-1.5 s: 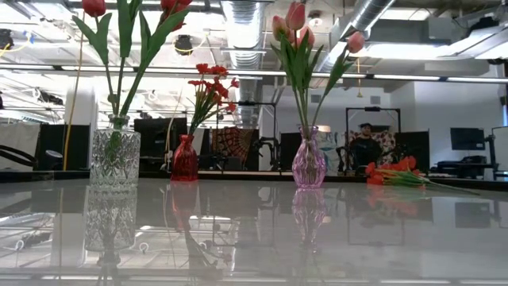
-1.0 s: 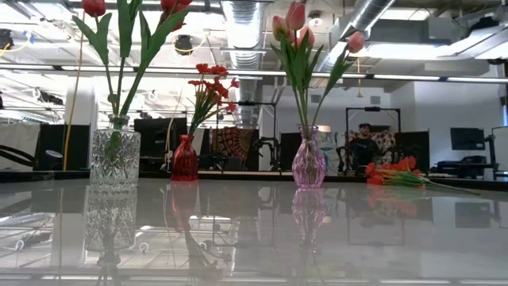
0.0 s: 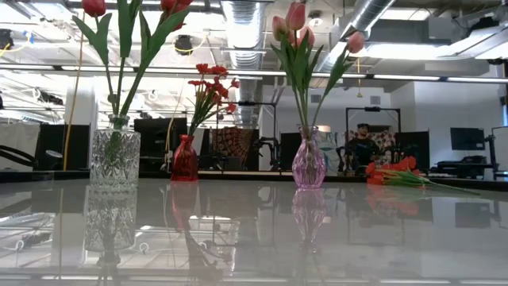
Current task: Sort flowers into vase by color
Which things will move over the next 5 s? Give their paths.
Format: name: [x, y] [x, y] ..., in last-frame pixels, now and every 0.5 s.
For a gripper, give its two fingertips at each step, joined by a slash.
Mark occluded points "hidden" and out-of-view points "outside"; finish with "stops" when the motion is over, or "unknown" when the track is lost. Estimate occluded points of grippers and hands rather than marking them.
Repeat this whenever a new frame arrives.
red glass vase: [185, 159] [185, 159] [185, 159] [185, 159] [185, 159] [185, 159] [185, 159] [183, 159] [178, 159] [173, 159] [172, 159]
bunch of small red flowers: hidden hidden [165, 16] [170, 31] [177, 50] [183, 66] [186, 69] [187, 71] [187, 76] [187, 83] [187, 86]
robot's left gripper: outside outside [175, 30]/[175, 30] [169, 69]/[169, 69] [186, 86]/[186, 86] [187, 89]/[187, 88] [188, 96]/[188, 96] [190, 99]/[190, 99] [178, 101]/[178, 101] [181, 114]/[181, 113] [180, 116]/[181, 115]
robot's right gripper: outside outside outside outside/[360, 8] outside/[367, 10] outside/[377, 4] outside/[377, 4] outside/[377, 5] outside/[376, 4] outside/[368, 12] outside/[368, 12]

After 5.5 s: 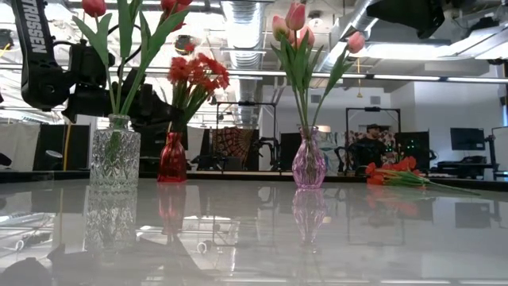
bunch of small red flowers: [405, 176] [405, 176] [405, 176] [405, 176] [405, 176] [405, 176] [405, 176] [399, 130] [390, 74] [381, 18] hidden
red tulip: [102, 57] [102, 57] [102, 57] [102, 57] [102, 57] [102, 57] [102, 57] [98, 54] [93, 51] [89, 47] [88, 46]
robot's left gripper: [180, 117]/[184, 113] [179, 125]/[184, 120] [169, 121]/[173, 119] [145, 112]/[152, 109] [141, 115]/[147, 112] [138, 118]/[145, 114] [136, 120]/[143, 116] [135, 103]/[142, 98] [137, 36]/[135, 21] [136, 4]/outside outside
robot's right gripper: outside/[368, 12] outside/[369, 18] [364, 32]/[363, 58] [391, 112]/[409, 122] [416, 160]/[444, 158] [420, 183]/[445, 182] [424, 193]/[442, 194] [425, 163]/[428, 163] [398, 97]/[400, 97] [375, 17]/[377, 17] outside

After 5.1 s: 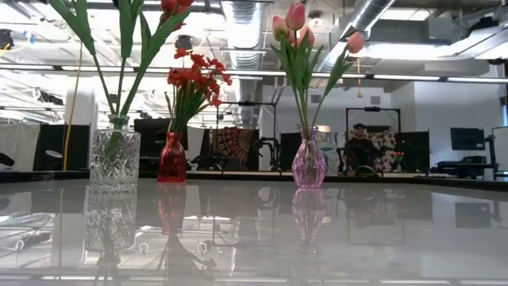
bunch of small red flowers: hidden [210, 2] [213, 7] [213, 8] [214, 9] [215, 9] [216, 9] [213, 8] [190, 5] [165, 14] [159, 24]
robot's left gripper: outside outside outside outside outside outside outside outside outside outside [166, 26]/[166, 26]
robot's right gripper: outside outside outside outside outside outside outside outside outside outside outside/[286, 7]

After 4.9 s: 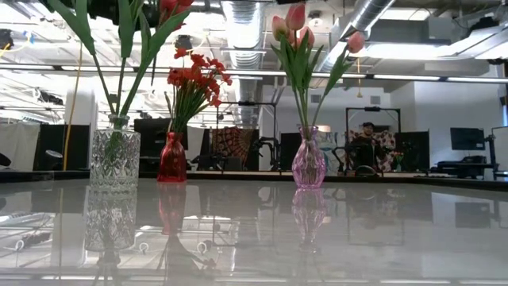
bunch of small red flowers: [159, 22] [161, 30] [162, 36] [159, 39] [157, 42] [159, 49] [160, 52] [162, 56] [168, 76] [169, 85] [169, 88]
robot's left gripper: [167, 20]/[167, 19] [167, 45]/[167, 44] [167, 56]/[167, 55] [163, 62]/[163, 62] [161, 60]/[162, 60] [171, 68]/[171, 68] [171, 73]/[171, 73] [171, 76]/[171, 76] [176, 91]/[176, 90] [180, 107]/[181, 105] [177, 119]/[181, 113]
robot's right gripper: outside/[276, 3] outside/[323, 11] outside/[367, 5] outside/[368, 11] [354, 5]/[360, 21] [344, 15]/[352, 29] [350, 8]/[355, 24] stops

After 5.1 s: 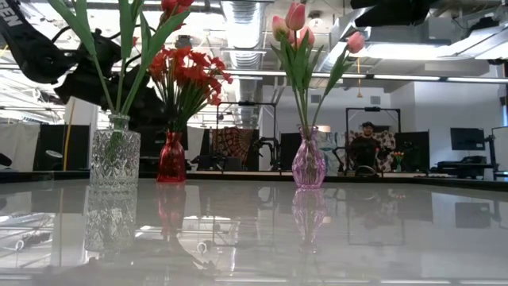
robot's left gripper: [175, 122]/[180, 115] [160, 110]/[164, 103] [152, 95]/[155, 77] [129, 76]/[131, 57] [136, 81]/[136, 62] [139, 77]/[137, 59] [143, 85]/[140, 69] [142, 90]/[141, 76] [143, 96]/[142, 90] [140, 100]/[144, 92] [142, 100]/[143, 94]
robot's right gripper: [351, 6]/[356, 24] [351, 5]/[356, 24] [340, 5]/[350, 27] [348, 2]/[356, 27] [369, 33]/[375, 54] [390, 58]/[390, 71] [398, 87]/[398, 88] [391, 91]/[391, 92] [387, 125]/[387, 125] stops

